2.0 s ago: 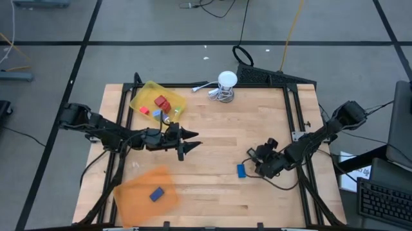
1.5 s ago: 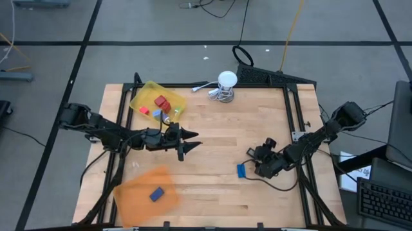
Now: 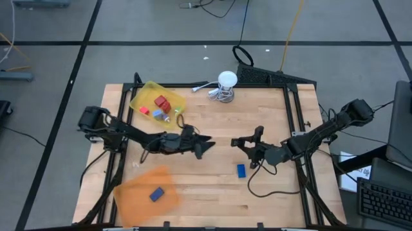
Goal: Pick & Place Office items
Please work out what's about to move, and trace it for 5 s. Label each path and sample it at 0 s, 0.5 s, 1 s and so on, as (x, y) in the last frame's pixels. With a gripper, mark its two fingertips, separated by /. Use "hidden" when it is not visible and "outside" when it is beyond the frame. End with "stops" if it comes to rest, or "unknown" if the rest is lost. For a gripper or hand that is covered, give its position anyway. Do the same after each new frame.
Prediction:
small black rectangular device: (238, 142) (238, 142) (238, 142) (236, 143) (229, 143) (212, 147) (190, 158) (181, 172) (167, 190) (160, 194) (157, 194)
orange plastic tray: (146, 196) (146, 196) (146, 196) (146, 196) (146, 196) (146, 196) (146, 196) (146, 196) (146, 196) (147, 192) (148, 187)
dark blue box: (156, 194) (156, 194) (156, 194) (156, 194) (156, 194) (156, 194) (156, 194) (156, 194) (156, 194) (158, 189) (159, 184)
robot's left gripper: (211, 138)/(215, 143) (230, 142)/(234, 148) (233, 140)/(238, 147) (234, 142)/(236, 144) (230, 139)/(231, 141) (206, 142)/(207, 145) (180, 149)/(180, 151) (177, 157)/(177, 159) (163, 189)/(162, 191) (155, 187)/(155, 189) (153, 190)/(153, 192)

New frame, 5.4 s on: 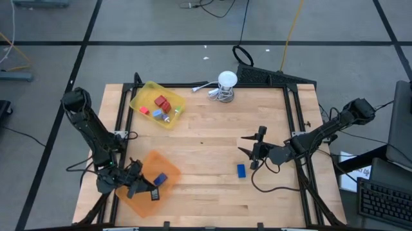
bright blue box: (241, 171) (241, 171) (241, 171) (241, 171) (241, 171) (241, 171) (241, 171) (241, 171) (241, 171) (238, 168) (237, 157)
robot's left gripper: (155, 188)/(154, 190) (155, 187)/(155, 189) (156, 188)/(156, 190) (156, 186)/(157, 188) (154, 190)/(155, 194) (159, 162)/(154, 174) (194, 140)/(195, 150) (220, 154)/(222, 163) stops
robot's right gripper: (238, 147)/(241, 138) (238, 147)/(241, 138) (238, 149)/(240, 140) (238, 149)/(240, 140) (238, 149)/(240, 140) (238, 149)/(240, 139) (237, 156)/(238, 146) (242, 170)/(241, 161) (242, 175)/(241, 166) (239, 172)/(238, 160) (234, 176)/(234, 164)

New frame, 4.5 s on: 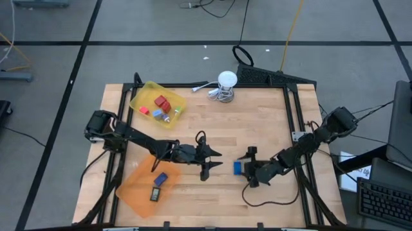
bright blue box: (238, 168) (237, 157) (234, 151) (232, 146) (232, 146) (231, 145) (231, 145) (232, 146) stops
robot's right gripper: (239, 172)/(238, 160) (234, 176)/(234, 164) (243, 171)/(244, 160) (236, 159)/(240, 150) (230, 154)/(235, 145) (232, 152)/(235, 145) (233, 150)/(234, 148) (232, 157)/(234, 149) (232, 154)/(236, 145) (232, 155)/(235, 147) (233, 154)/(234, 148)

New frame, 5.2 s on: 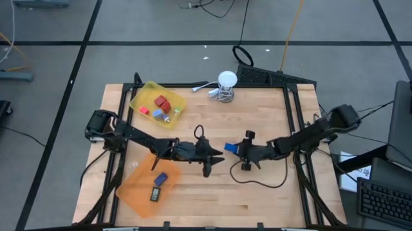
robot's left gripper: (223, 154)/(224, 159) (224, 155)/(225, 160) (222, 146)/(227, 154) (222, 144)/(227, 151) (227, 145)/(232, 152) (229, 144)/(233, 150) (230, 147)/(232, 152) stops
robot's right gripper: (233, 153)/(234, 146) (238, 146)/(239, 139) (238, 150)/(239, 143) (234, 153)/(235, 146) stops

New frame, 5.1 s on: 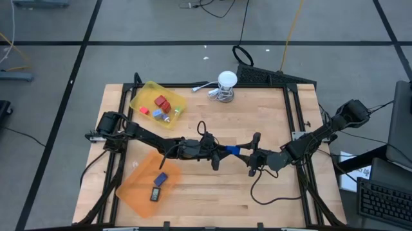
bright blue box: (233, 150) (233, 150) (233, 150) (233, 150) (211, 157) (189, 164) (169, 173) (159, 181) (156, 185) stops
robot's left gripper: (230, 148)/(232, 152) (230, 148)/(232, 152) (230, 148)/(232, 152) (230, 149)/(231, 151) (229, 149)/(230, 150) (205, 159)/(206, 161) (168, 173)/(170, 175) (154, 179)/(157, 181) (152, 179)/(158, 183) (161, 180)/(165, 186) (157, 189)/(163, 193)
robot's right gripper: (235, 153)/(235, 146) (235, 153)/(235, 146) (235, 153)/(235, 146) (235, 153)/(236, 146) (237, 155)/(238, 145) (243, 155)/(244, 145) stops

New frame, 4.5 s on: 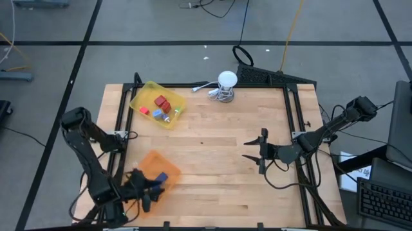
bright blue box: (153, 188) (155, 186) (156, 184) (158, 182) hidden (145, 175) stops
robot's left gripper: (161, 180)/(165, 186) (157, 189)/(163, 193) (144, 179)/(152, 181) (169, 175)/(172, 183) (186, 206)/(181, 219) (176, 138)/(176, 150) (154, 112)/(155, 121) (153, 116)/(154, 125) stops
robot's right gripper: (242, 155)/(243, 145) (242, 155)/(243, 145) (242, 154)/(243, 144) (242, 154)/(243, 144) (242, 154)/(243, 144) (242, 154)/(243, 144) (242, 154)/(243, 144) (242, 154)/(243, 144) (246, 162)/(245, 152) (254, 149)/(252, 139) (259, 132)/(259, 123)

